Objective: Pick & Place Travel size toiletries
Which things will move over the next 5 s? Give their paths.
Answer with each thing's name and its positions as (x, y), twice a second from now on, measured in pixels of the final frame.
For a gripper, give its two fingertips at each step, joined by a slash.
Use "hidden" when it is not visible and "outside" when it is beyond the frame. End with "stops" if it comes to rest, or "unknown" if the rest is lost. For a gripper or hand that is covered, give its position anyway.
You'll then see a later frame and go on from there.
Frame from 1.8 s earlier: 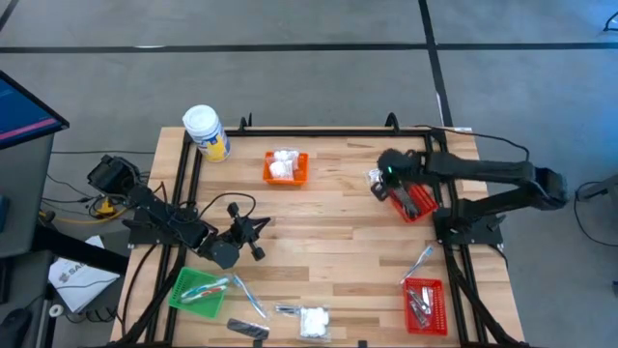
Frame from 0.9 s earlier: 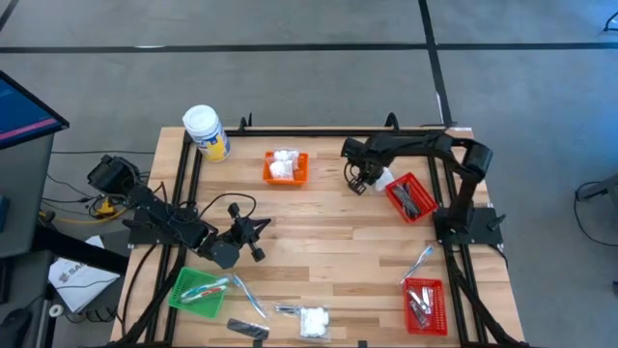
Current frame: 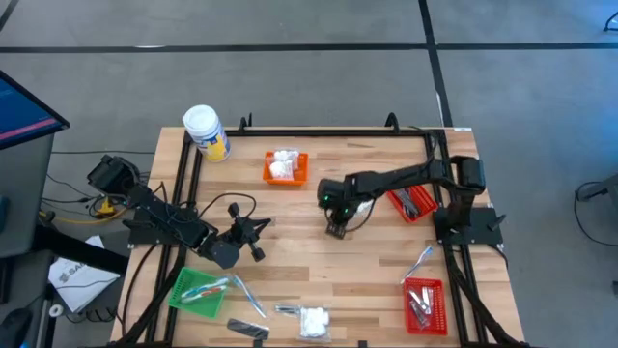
bag of cotton balls: (360, 203) (360, 203) (360, 201) (343, 216) (323, 230) (322, 233) (320, 233) (308, 231) (306, 231) (302, 233) (298, 226)
robot's left gripper: (271, 220)/(271, 220) (271, 221)/(271, 221) (271, 221)/(271, 221) (272, 220)/(272, 221) (279, 244)/(279, 245) (281, 242)/(281, 243) (281, 244)/(281, 244) (282, 240)/(282, 240) (280, 233)/(286, 239) (285, 230)/(291, 236) (285, 229)/(291, 234)
robot's right gripper: (334, 222)/(334, 222) (340, 208)/(340, 208) (368, 187)/(368, 187) (352, 207)/(352, 207) (333, 227)/(333, 227) (321, 248)/(321, 248) (335, 246)/(335, 246) (319, 245)/(319, 245) (326, 222)/(326, 222) (314, 229)/(314, 229) (305, 232)/(305, 232)

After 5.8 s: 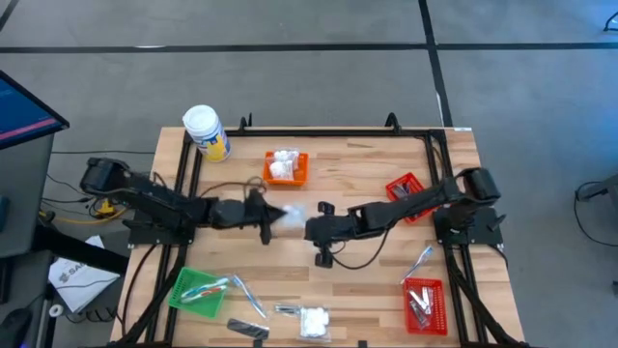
bag of cotton balls: (293, 216) (282, 171) (282, 167) stops
robot's left gripper: (287, 211)/(287, 211) (271, 164)/(271, 164) (277, 165)/(277, 165) (272, 165)/(272, 165) (269, 161)/(273, 166) (274, 171)/(277, 174) (283, 174)/(283, 174) (284, 171)/(284, 171) (290, 186)/(290, 186) (292, 201)/(292, 201) (292, 201)/(292, 201)
robot's right gripper: (305, 238)/(305, 238) (302, 242)/(302, 242) (298, 251)/(298, 251) (298, 249)/(298, 249) (299, 250)/(299, 250) (298, 250)/(298, 250) (299, 249)/(299, 249) (299, 249)/(299, 249) (309, 248)/(309, 248) (354, 250)/(354, 250) (420, 252)/(420, 252)

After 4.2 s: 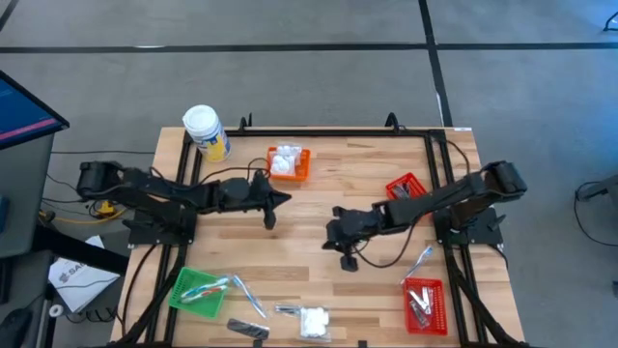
wrapped white toothbrush: (416, 264) (416, 264) (416, 264) (397, 260) (379, 256) (360, 251) (315, 259) stops
robot's left gripper: (291, 195)/(291, 195) (292, 201)/(292, 201) (292, 202)/(292, 202) (292, 202)/(292, 202) (292, 201)/(292, 201) (292, 201)/(292, 201) (291, 203)/(291, 203) (292, 206)/(292, 206) (292, 212)/(292, 212) (293, 221)/(293, 221) (309, 252)/(309, 252)
robot's right gripper: (322, 249)/(322, 249) (382, 251)/(382, 251) (426, 261)/(426, 261) (431, 266)/(431, 266) (413, 259)/(413, 259) (366, 250)/(366, 250) (322, 253)/(322, 253) (319, 251)/(319, 251) (316, 262)/(316, 262) (314, 250)/(314, 250) (321, 231)/(321, 231)

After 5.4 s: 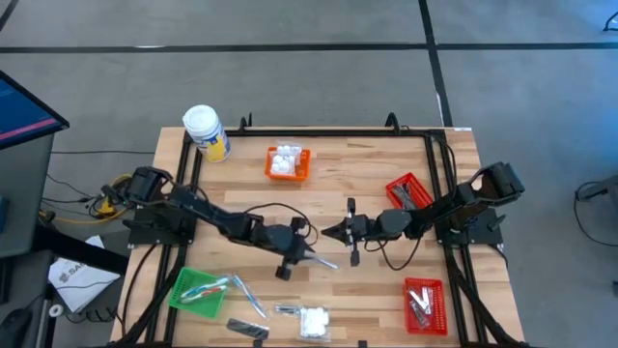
wrapped white toothbrush: (314, 259) (314, 259) (314, 259) (315, 259) (302, 249) (280, 251) (251, 264) (221, 285) (210, 284) stops
robot's left gripper: (314, 252)/(313, 257) (321, 251)/(318, 265) (321, 256)/(318, 266) (324, 258)/(322, 268) (314, 249)/(314, 249) (285, 242)/(285, 243) (261, 262)/(261, 263) (231, 285)/(231, 285) (219, 283)/(219, 283) (219, 281)/(219, 282) (219, 287)/(219, 288)

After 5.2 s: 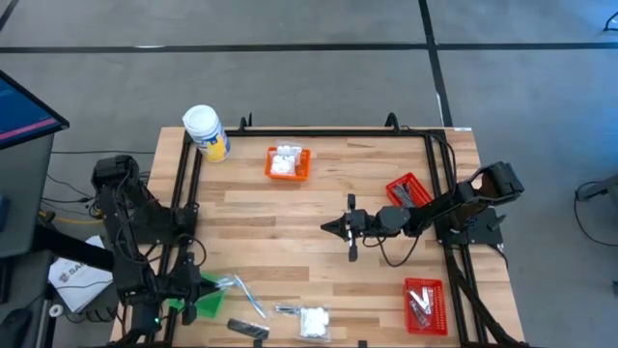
robot's left gripper: (218, 287)/(219, 288) (215, 290)/(215, 291) (214, 290)/(214, 291) (212, 291)/(212, 292) (207, 284)/(208, 293) (203, 282)/(205, 291) (210, 280)/(210, 286) (228, 267)/(229, 272) (247, 272)/(247, 276) (248, 300)/(248, 301) (241, 338)/(241, 338)

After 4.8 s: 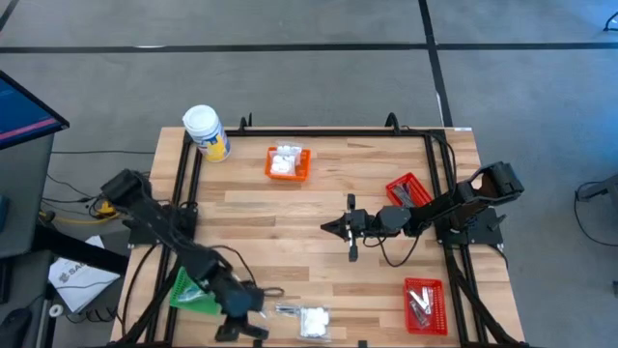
wrapped black comb: (248, 329) (248, 329) (248, 329) (250, 327) (258, 320) (267, 302) (270, 292) stops
robot's left gripper: (245, 331)/(245, 331) (246, 331)/(246, 331) (249, 333)/(249, 333) (242, 334)/(242, 334) (248, 322)/(248, 322) (261, 298)/(261, 298) (275, 256)/(275, 256) (272, 269)/(272, 269) (273, 272)/(273, 272) (275, 262)/(275, 270) (266, 265)/(271, 272)

